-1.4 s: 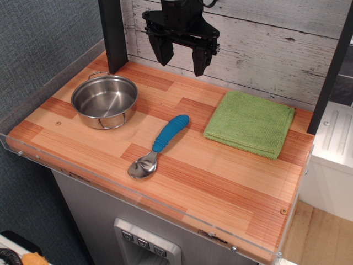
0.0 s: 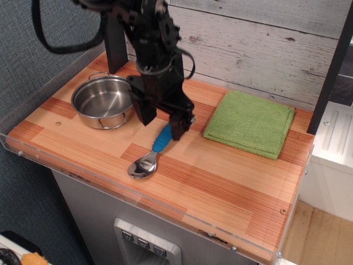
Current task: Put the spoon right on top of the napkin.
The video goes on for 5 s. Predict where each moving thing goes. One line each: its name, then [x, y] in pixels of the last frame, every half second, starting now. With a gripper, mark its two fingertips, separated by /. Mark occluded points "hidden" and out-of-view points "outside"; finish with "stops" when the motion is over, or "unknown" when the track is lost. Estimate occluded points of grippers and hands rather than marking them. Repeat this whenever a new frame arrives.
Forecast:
spoon with blue handle: [159, 146] [155, 144] [151, 141] [147, 139] [168, 122] [201, 110] [226, 111] [248, 113] [254, 120] [255, 123] [255, 123]
black robot gripper: [146, 125]/[176, 140] [144, 128]/[171, 141] [143, 132]/[165, 142] [141, 136]/[160, 143] [157, 122]/[178, 123] [186, 113]/[206, 107] [211, 114]/[230, 107] [233, 115]/[251, 108] [231, 122]/[256, 113] [223, 115]/[256, 105] [188, 90]/[227, 90]

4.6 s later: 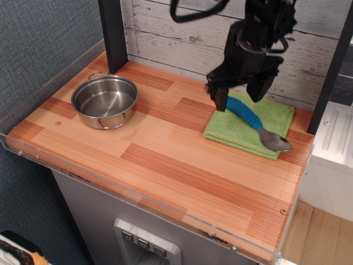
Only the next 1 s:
black robot gripper: [221, 111]/[256, 102] [180, 85]/[220, 87] [145, 66]/[182, 75]

